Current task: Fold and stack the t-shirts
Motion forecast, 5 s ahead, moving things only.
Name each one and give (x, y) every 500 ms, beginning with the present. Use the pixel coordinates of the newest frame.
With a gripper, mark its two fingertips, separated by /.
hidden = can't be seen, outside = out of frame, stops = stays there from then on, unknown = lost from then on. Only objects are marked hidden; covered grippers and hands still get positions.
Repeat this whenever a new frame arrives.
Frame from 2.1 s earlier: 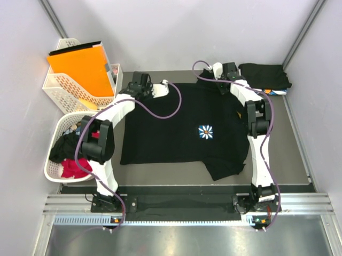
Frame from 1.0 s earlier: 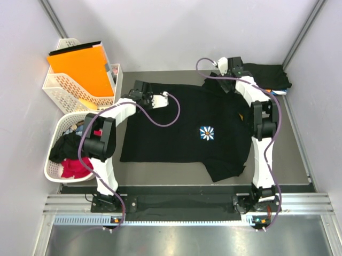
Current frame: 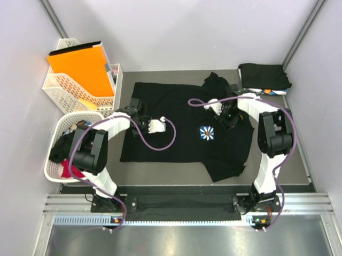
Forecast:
robot's left gripper: (144, 133)/(144, 133) (144, 137)/(144, 137) (143, 139)/(143, 139) (139, 150)/(139, 150) (133, 163)/(133, 163) (139, 132)/(139, 135) (146, 118)/(146, 118) (149, 115)/(149, 115) stops
robot's right gripper: (226, 129)/(226, 129) (225, 134)/(225, 134) (225, 136)/(225, 136) (226, 141)/(226, 141) (227, 149)/(227, 149) (220, 119)/(223, 112) (224, 77)/(224, 77) (221, 79)/(221, 79) (222, 86)/(222, 86) (211, 85)/(211, 85) (208, 87)/(208, 87)

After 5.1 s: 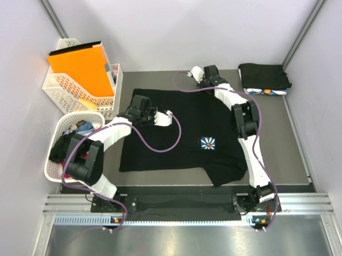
robot's left gripper: (150, 115)/(150, 115) (149, 114)/(149, 114) (151, 115)/(151, 115) (154, 118)/(154, 118) (153, 120)/(153, 120) (154, 120)/(154, 120) (154, 121)/(154, 121) (154, 122)/(154, 122) (155, 121)/(155, 121) stops
robot's right gripper: (208, 86)/(208, 86) (215, 83)/(215, 83) (221, 82)/(221, 82) (230, 75)/(230, 74) (230, 88)/(230, 88) (232, 86)/(232, 86) (221, 76)/(221, 76) (213, 86)/(213, 86) (214, 91)/(214, 91) stops

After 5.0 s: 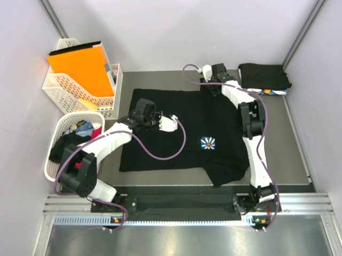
robot's left gripper: (156, 119)/(156, 119) (156, 119)/(156, 119) (156, 117)/(156, 117) (149, 126)/(149, 126) (150, 126)/(150, 126) (150, 130)/(150, 130) (148, 132)/(148, 132) (148, 109)/(148, 109) (150, 101)/(150, 101) (148, 94)/(148, 94) (142, 98)/(142, 98)
robot's right gripper: (213, 91)/(213, 91) (211, 89)/(212, 89) (215, 88)/(221, 83) (235, 102)/(235, 102) (236, 108)/(236, 108) (243, 115)/(243, 115) (243, 116)/(244, 116) (244, 98)/(244, 98) (239, 101)/(239, 101) stops

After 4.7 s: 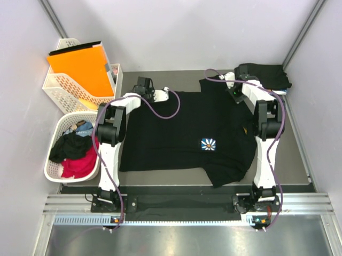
robot's left gripper: (145, 97)/(145, 97) (141, 96)/(141, 96) (139, 91)/(139, 91) (138, 90)/(138, 90) (132, 84)/(134, 90) (137, 103)/(137, 109) (136, 131)/(135, 137) stops
robot's right gripper: (237, 102)/(237, 102) (236, 99)/(236, 99) (235, 92)/(235, 92) (233, 91)/(235, 89) (233, 93)/(242, 85) (239, 130)/(245, 118) (251, 168)/(253, 153) (255, 179)/(255, 164) (252, 174)/(252, 162) (248, 173)/(246, 164) (247, 165)/(247, 165)

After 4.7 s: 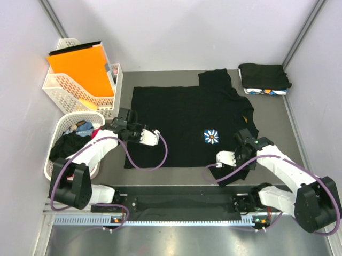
robot's right gripper: (246, 166)/(246, 166) (248, 163)/(247, 157) (248, 170)/(246, 160) (246, 174)/(244, 165) (247, 176)/(245, 168) (245, 177)/(242, 169) (242, 174)/(241, 171) (240, 168)/(240, 168) (235, 164)/(235, 164) (231, 158)/(231, 158) (231, 154)/(231, 154)

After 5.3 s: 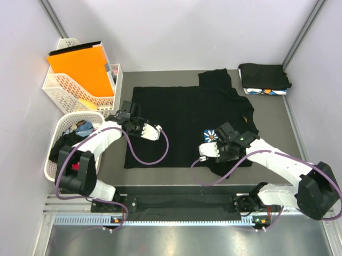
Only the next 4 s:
robot's right gripper: (229, 153)/(227, 145) (226, 140)/(226, 131) (237, 135)/(239, 129) (245, 146)/(247, 142) (242, 154)/(244, 151) (239, 147)/(240, 144) (238, 149)/(238, 147) (240, 150)/(240, 150) (237, 136)/(237, 136)

